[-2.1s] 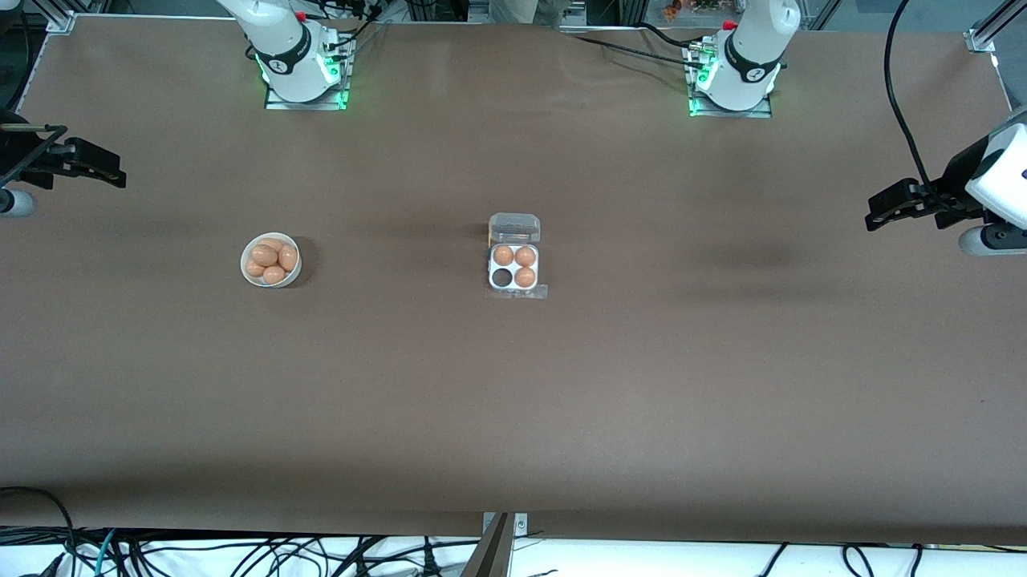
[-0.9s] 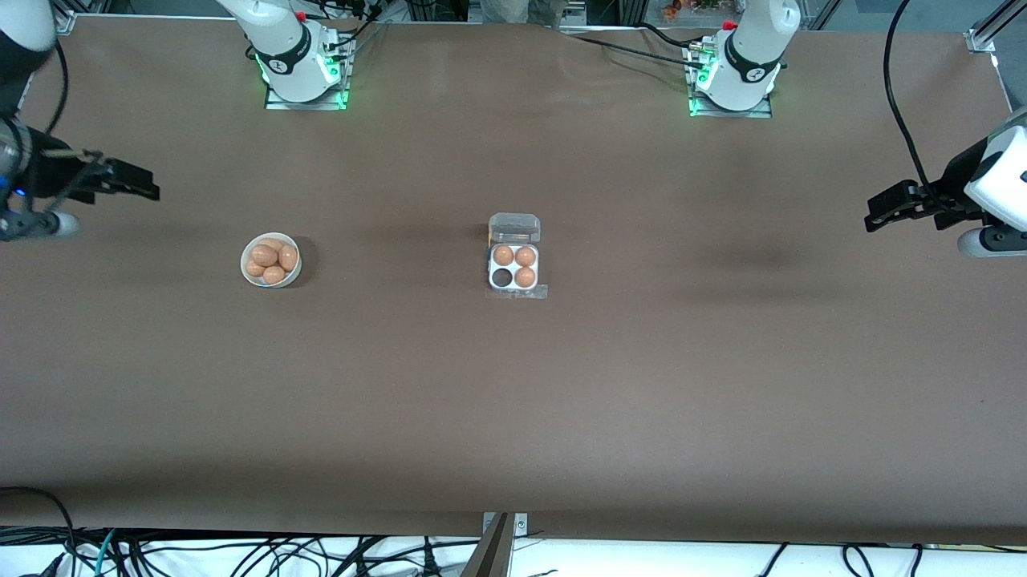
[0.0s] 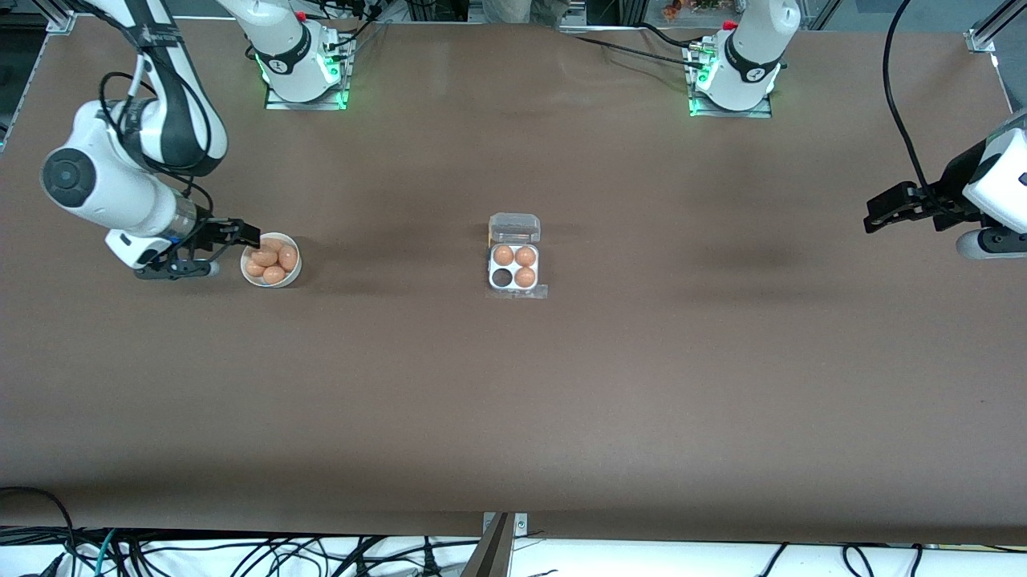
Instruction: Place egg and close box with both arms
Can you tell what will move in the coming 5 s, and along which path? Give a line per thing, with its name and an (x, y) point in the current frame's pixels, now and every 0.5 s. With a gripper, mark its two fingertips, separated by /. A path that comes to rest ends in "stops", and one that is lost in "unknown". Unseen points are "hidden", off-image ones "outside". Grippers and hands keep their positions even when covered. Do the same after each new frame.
brown egg: (265, 255) (265, 255) (265, 255) (265, 255) (264, 254) (248, 241) (232, 228) (384, 264) (476, 276) (502, 279) (502, 278)
robot's right gripper: (212, 247)/(255, 244) (234, 255)/(275, 253) (240, 256)/(279, 255) (256, 257)/(276, 257) (249, 250)/(271, 250) (139, 201)/(168, 202) (176, 213)/(205, 216) (381, 265)/(406, 269) (462, 283)/(484, 288) (483, 280)/(505, 284) (491, 275)/(512, 281)

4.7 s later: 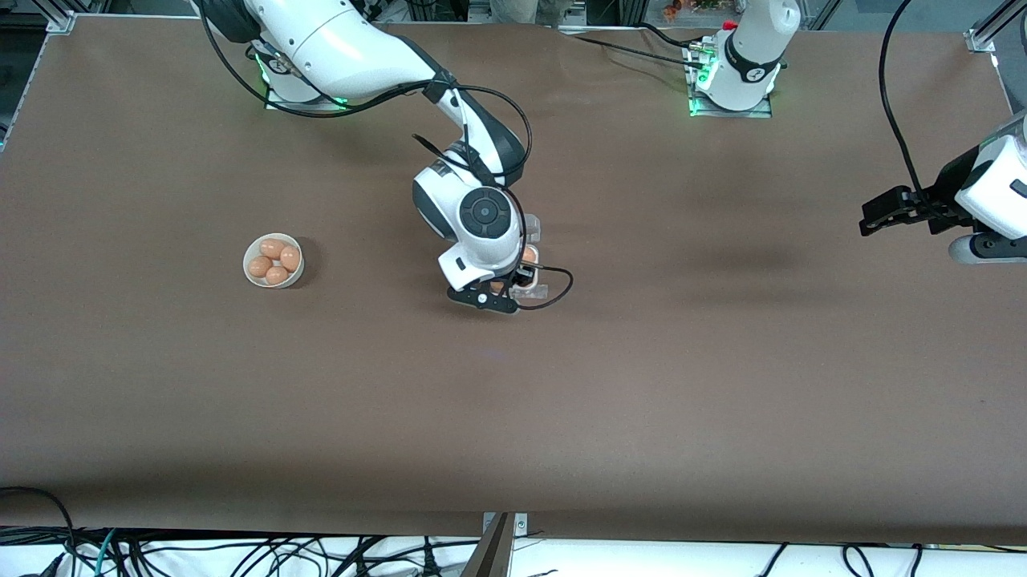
robot's left gripper: (864, 229)/(929, 227) (864, 229)/(929, 227) (850, 228)/(914, 228) (776, 217)/(829, 219) (598, 165)/(606, 163) (527, 164)/(528, 164) (508, 180)/(509, 180) (524, 217)/(524, 217) (542, 247)/(546, 246) (679, 295)/(723, 288) (777, 324)/(843, 318)
robot's right gripper: (488, 278)/(509, 283) (484, 274)/(516, 282) (468, 277)/(511, 288) (365, 266)/(416, 274) (205, 209)/(261, 215) (137, 193)/(195, 195) (119, 189)/(176, 191) (114, 187)/(171, 188) (104, 187)/(163, 188) stops

